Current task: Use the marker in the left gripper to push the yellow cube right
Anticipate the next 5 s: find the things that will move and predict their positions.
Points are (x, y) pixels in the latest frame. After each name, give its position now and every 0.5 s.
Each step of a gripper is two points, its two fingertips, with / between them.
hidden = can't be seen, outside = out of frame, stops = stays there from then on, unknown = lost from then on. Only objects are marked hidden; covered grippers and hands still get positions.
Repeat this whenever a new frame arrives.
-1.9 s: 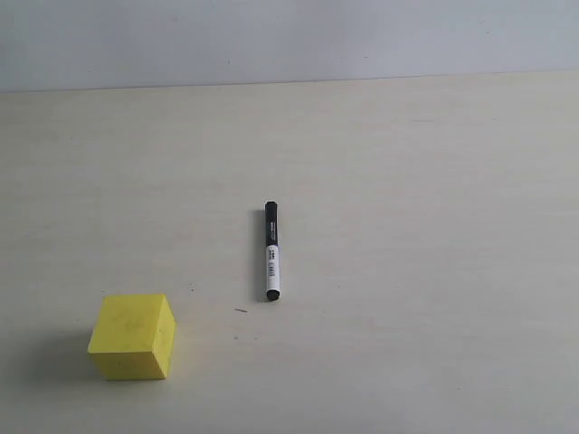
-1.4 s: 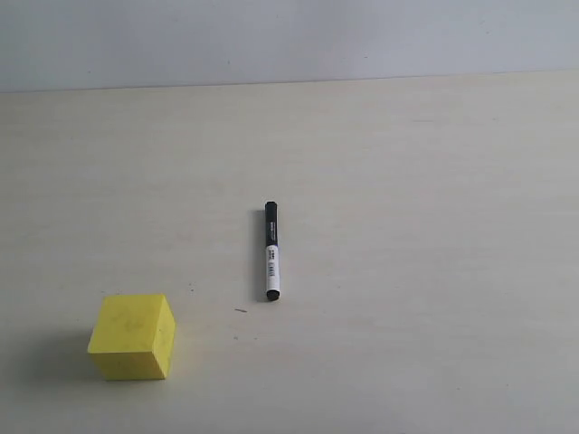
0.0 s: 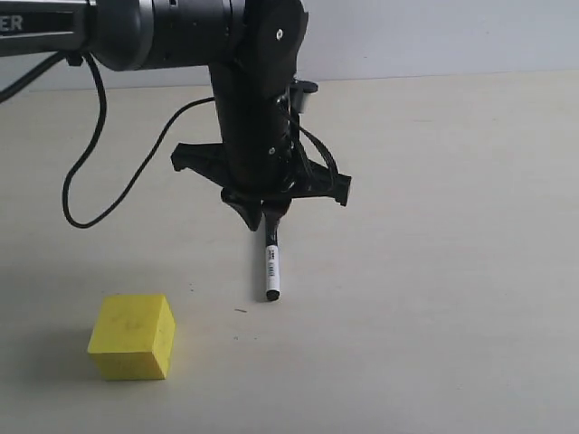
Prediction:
black and white marker: (272, 250) (272, 250) (272, 250) (272, 250) (273, 248) (250, 224) (120, 187) (23, 257) (5, 290) (7, 316) (9, 343)
robot's left gripper: (256, 225)/(276, 230) (262, 243)/(301, 248) (253, 259)/(293, 264) (251, 271)/(289, 276) (264, 275)/(283, 278) (255, 238)/(271, 246) (27, 198)/(46, 210) outside outside outside outside

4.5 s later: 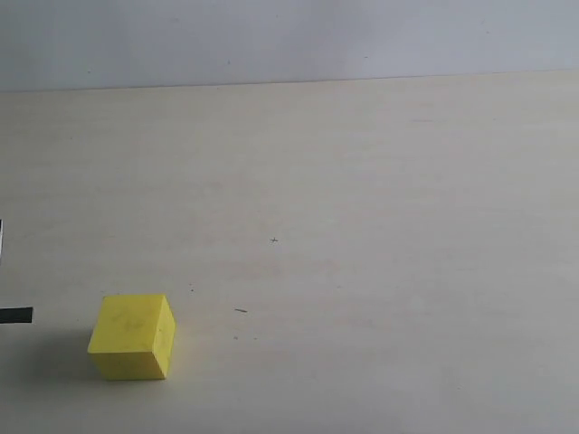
black and white marker: (7, 316) (9, 343) (9, 349) (17, 345) (27, 344) (59, 340) (108, 322) (113, 338) (151, 333) (155, 308) (165, 315)
yellow cube: (132, 336) (132, 336) (132, 336) (139, 337) (160, 335) (188, 331) (222, 329) (246, 326) (267, 320) (282, 314) (304, 319)
robot's left gripper: outside outside outside outside outside outside (90, 316)/(86, 336) (68, 330)/(64, 350) (127, 309)/(122, 330) (124, 302)/(119, 323) (134, 309)/(129, 330)

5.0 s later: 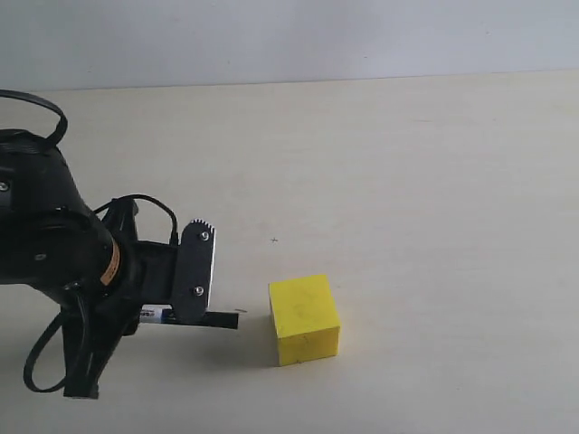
black and white marker: (165, 315) (175, 310) (192, 318) (139, 308) (130, 293) (183, 301) (233, 310) (273, 324) (251, 317) (268, 321) (319, 316)
yellow cube: (304, 319) (313, 316) (316, 316) (318, 316) (319, 316) (323, 316) (335, 318) (380, 324) (397, 326) (405, 321) (424, 319)
robot's left gripper: (134, 309)/(129, 330) (144, 304)/(140, 325) (162, 319)/(157, 341) (105, 302)/(102, 322) (76, 294)/(74, 313) (99, 296)/(97, 315) (218, 304)/(215, 324) (218, 313)/(216, 334) (217, 319)/(216, 339) (265, 316)/(267, 335) (288, 317)/(290, 337)

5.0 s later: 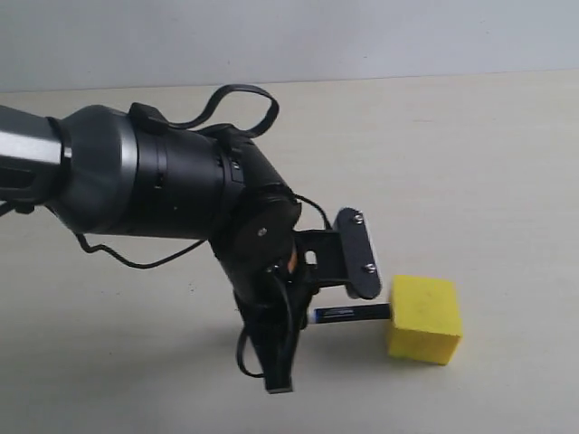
black and white marker: (319, 316) (341, 310) (382, 325) (376, 349) (385, 361) (394, 372) (403, 376) (384, 330) (308, 240) (276, 211) (278, 220)
yellow cube: (424, 319) (489, 322) (498, 327) (503, 333) (511, 335) (519, 338) stops
robot's left gripper: (288, 317)/(290, 337) (306, 311)/(308, 331) (349, 328)/(351, 349) (341, 349)/(342, 371) (374, 381)/(375, 405) (376, 378)/(377, 402) (373, 359)/(374, 382) (342, 358)/(344, 381) (269, 244)/(286, 251) (283, 235)/(300, 234) (273, 246)/(290, 245)

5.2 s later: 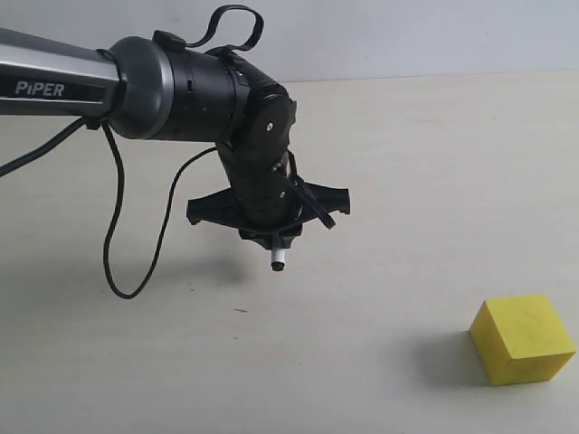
black and white marker: (275, 222) (272, 239) stops
robot's left gripper: (273, 246)/(290, 245) (268, 263)/(285, 262) (261, 263)/(290, 261) (258, 230)/(305, 233) (321, 174)/(322, 174) (189, 221)/(190, 221) (179, 218)/(180, 219) outside outside stops

